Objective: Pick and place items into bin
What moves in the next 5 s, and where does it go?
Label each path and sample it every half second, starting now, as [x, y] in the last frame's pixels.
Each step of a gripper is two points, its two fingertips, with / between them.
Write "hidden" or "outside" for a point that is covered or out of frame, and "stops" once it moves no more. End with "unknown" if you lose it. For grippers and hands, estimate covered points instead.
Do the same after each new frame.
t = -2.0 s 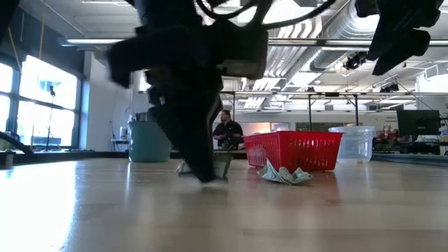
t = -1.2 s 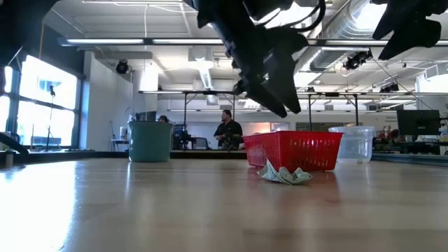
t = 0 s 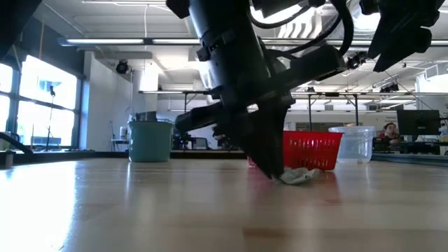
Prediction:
crumpled green banknote: [280, 173] [267, 100] hidden hidden hidden hidden hidden hidden hidden hidden hidden
crumpled green banknote: [300, 176] [309, 176] [309, 176] [309, 176] [295, 175] [260, 168] [283, 93] hidden hidden hidden hidden
robot's left gripper: [268, 177]/[280, 174] [259, 104]/[262, 103] [265, 113]/[280, 107] [259, 116]/[300, 97] [273, 172]/[317, 166] [262, 176]/[273, 178] [296, 67]/[300, 66] [281, 123]/[305, 114] [252, 14]/outside [284, 24]/outside [185, 28]/outside
robot's right gripper: [370, 59]/[375, 73] [370, 60]/[376, 73] [371, 60]/[376, 74] [370, 61]/[374, 73] [373, 62]/[376, 74] [373, 62]/[377, 74] [372, 62]/[376, 73] [389, 60]/[390, 72] [383, 39]/[385, 60] outside/[376, 23] outside/[388, 14]

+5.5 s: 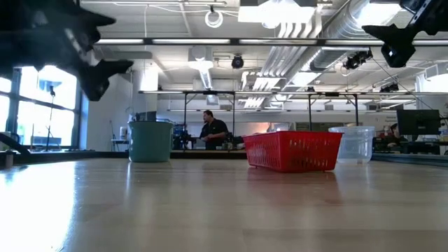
robot's left gripper: [138, 60]/[118, 15] [110, 65]/[91, 27] [104, 99]/[103, 66] [107, 94]/[102, 66] [114, 76]/[99, 58] [113, 80]/[97, 63] stops
robot's right gripper: outside/[364, 24] outside/[361, 22] [364, 14]/[354, 41] [355, 40]/[354, 56] [371, 40]/[357, 55] [372, 45]/[358, 60] stops

